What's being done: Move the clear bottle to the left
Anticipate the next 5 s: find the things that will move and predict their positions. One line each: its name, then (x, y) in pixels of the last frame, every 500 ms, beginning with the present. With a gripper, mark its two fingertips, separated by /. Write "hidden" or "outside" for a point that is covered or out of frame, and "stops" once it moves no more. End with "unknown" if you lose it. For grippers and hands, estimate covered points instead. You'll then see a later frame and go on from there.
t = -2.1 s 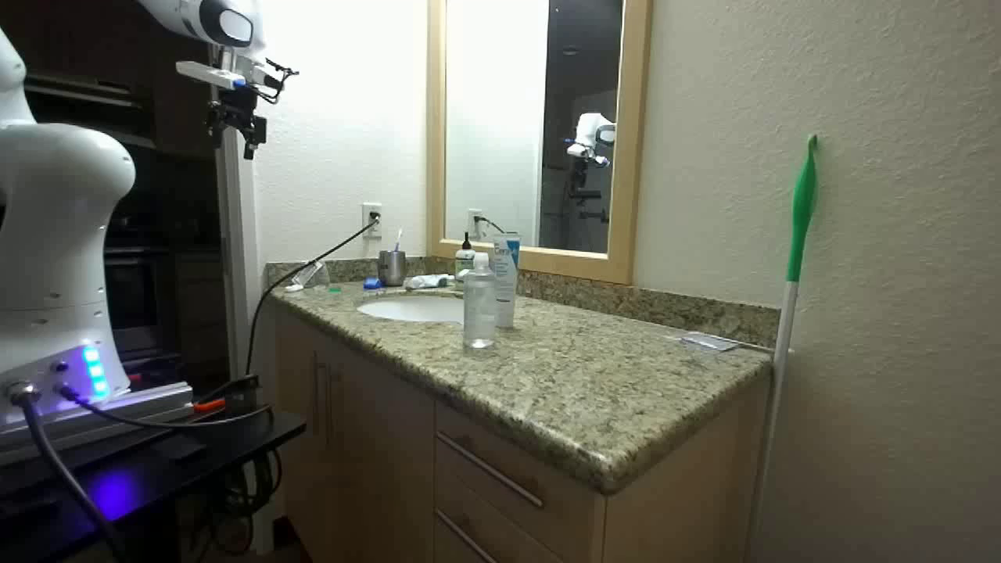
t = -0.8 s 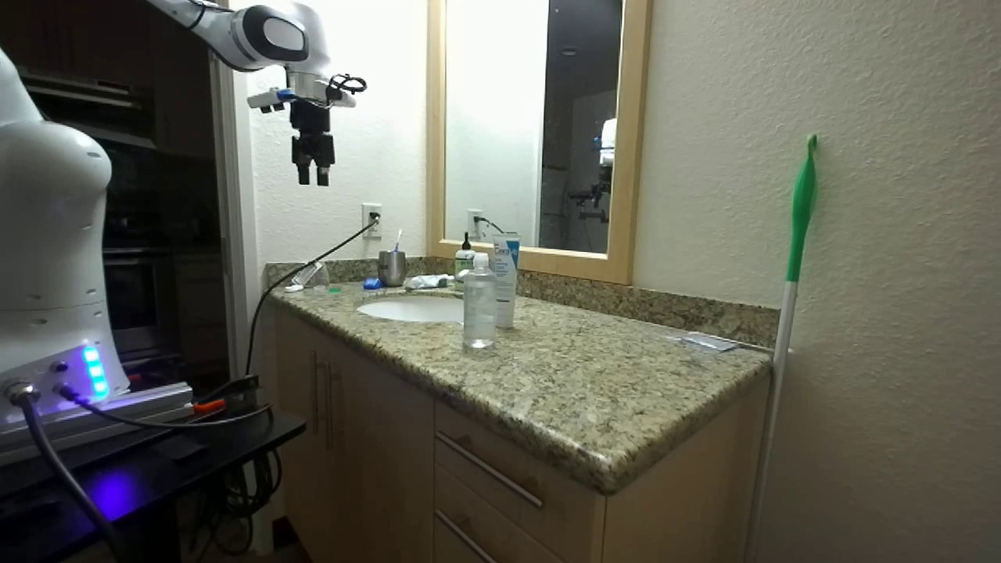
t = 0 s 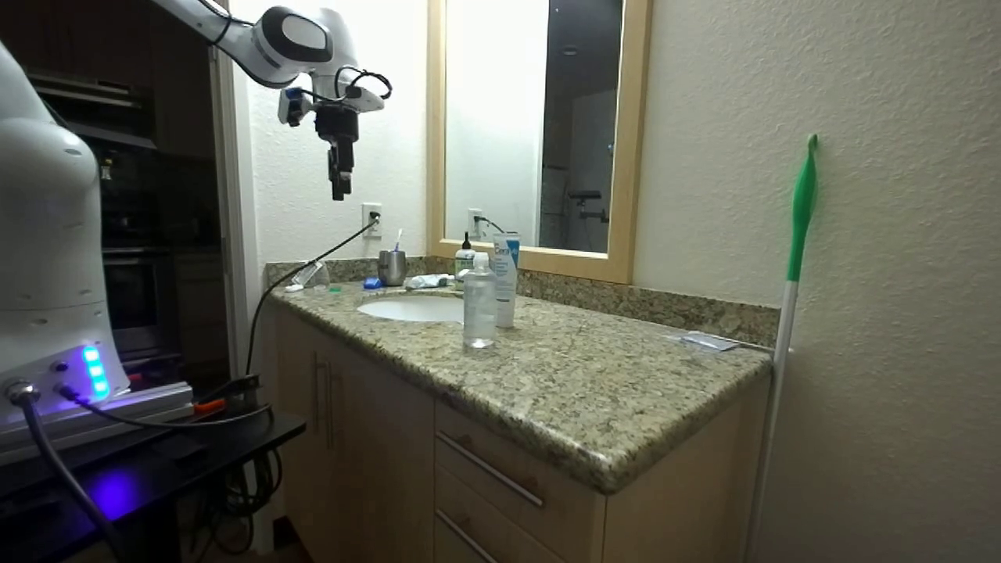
clear plastic bottle: (479, 305) (479, 305) (479, 305) (479, 305) (479, 305) (479, 305) (470, 298) (427, 257) (382, 211) (351, 197) (303, 185)
gripper: (347, 194)/(340, 200) (382, 214)/(389, 219) (407, 223)/(423, 224) (451, 258)/(481, 255) (454, 272)/(486, 268) (465, 273)/(487, 269) (473, 270)/(482, 268) (429, 225)/(436, 225) (377, 169)/(381, 169) (356, 174)/(357, 174) (297, 154)/(294, 155)

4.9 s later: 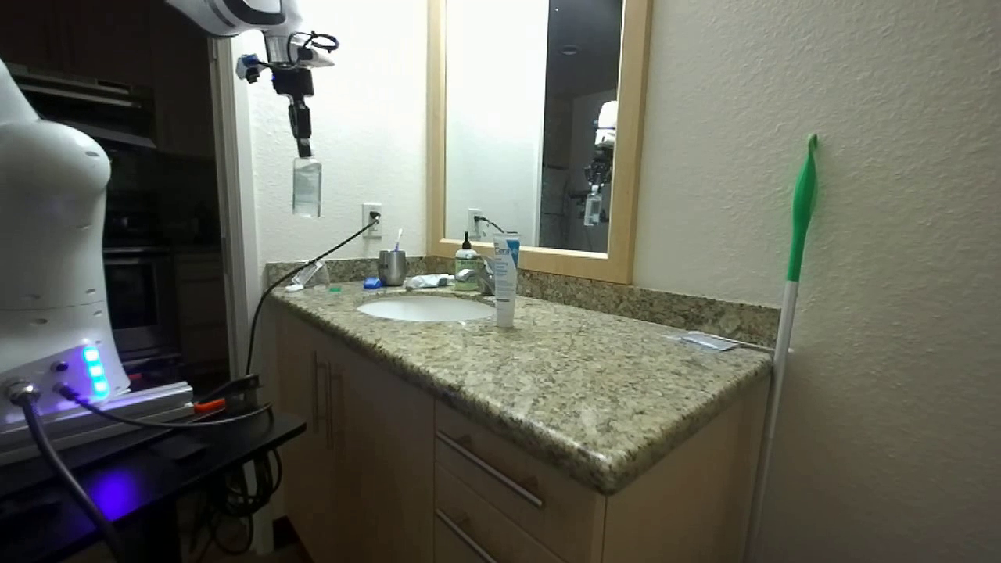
clear plastic bottle: (307, 185) (292, 189) (286, 205) (296, 222) (302, 235) (295, 246) (303, 258) (314, 268) (316, 267) (314, 262) (312, 259)
gripper: (310, 157)/(308, 157) (293, 162)/(290, 162) (289, 179)/(285, 178) (296, 193)/(291, 192) (302, 211)/(297, 211) (294, 222)/(289, 222) (297, 229)/(292, 228) (318, 247)/(314, 246) (324, 246)/(320, 245) (316, 235)/(313, 233) (313, 237)/(310, 235)

